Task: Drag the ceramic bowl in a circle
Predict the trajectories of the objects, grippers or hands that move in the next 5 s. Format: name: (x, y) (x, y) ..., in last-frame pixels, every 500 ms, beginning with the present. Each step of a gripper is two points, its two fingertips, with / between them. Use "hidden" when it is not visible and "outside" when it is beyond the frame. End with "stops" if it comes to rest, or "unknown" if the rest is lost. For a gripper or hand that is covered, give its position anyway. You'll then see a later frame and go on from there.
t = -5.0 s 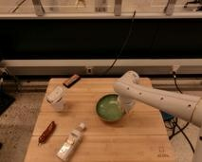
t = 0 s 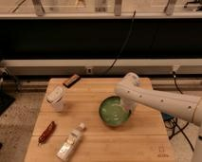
green ceramic bowl: (115, 111) (116, 112) (116, 113) (117, 113) (118, 114) (118, 114) (119, 115) (120, 116) (119, 114) (113, 113) (107, 118)
robot's right gripper: (130, 114)/(129, 114) (131, 115)/(129, 115) (131, 115)/(130, 115) (133, 116)/(131, 116) (133, 116)/(131, 116) (134, 117)/(133, 117) (135, 118)/(134, 118) (135, 117)/(133, 117) (134, 114)/(133, 114) (127, 113)/(126, 113) (122, 117)/(121, 117)

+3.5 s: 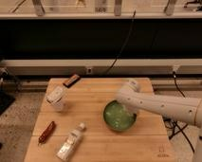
green ceramic bowl: (120, 116) (119, 114) (113, 113) (107, 118) (111, 123) (121, 122) (123, 116) (116, 111) (108, 112) (105, 116) (111, 121)
robot's right gripper: (135, 117)/(133, 117) (134, 114)/(133, 114) (127, 113)/(126, 113) (122, 117)/(121, 117) (126, 122)/(125, 123) (137, 121)/(136, 122) (140, 115)/(139, 115) (131, 110)/(130, 110) (123, 110)/(121, 110) (119, 115)/(118, 115) (126, 118)/(125, 119)

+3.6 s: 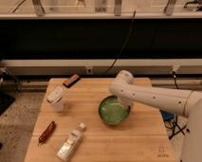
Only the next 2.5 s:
green ceramic bowl: (114, 110) (107, 112) (104, 118) (112, 121) (121, 117) (118, 110)
robot's right gripper: (129, 110)/(128, 110) (121, 111)/(120, 111) (120, 116)/(119, 116) (128, 118)/(127, 119) (136, 114)/(135, 114) (133, 107)/(132, 107)

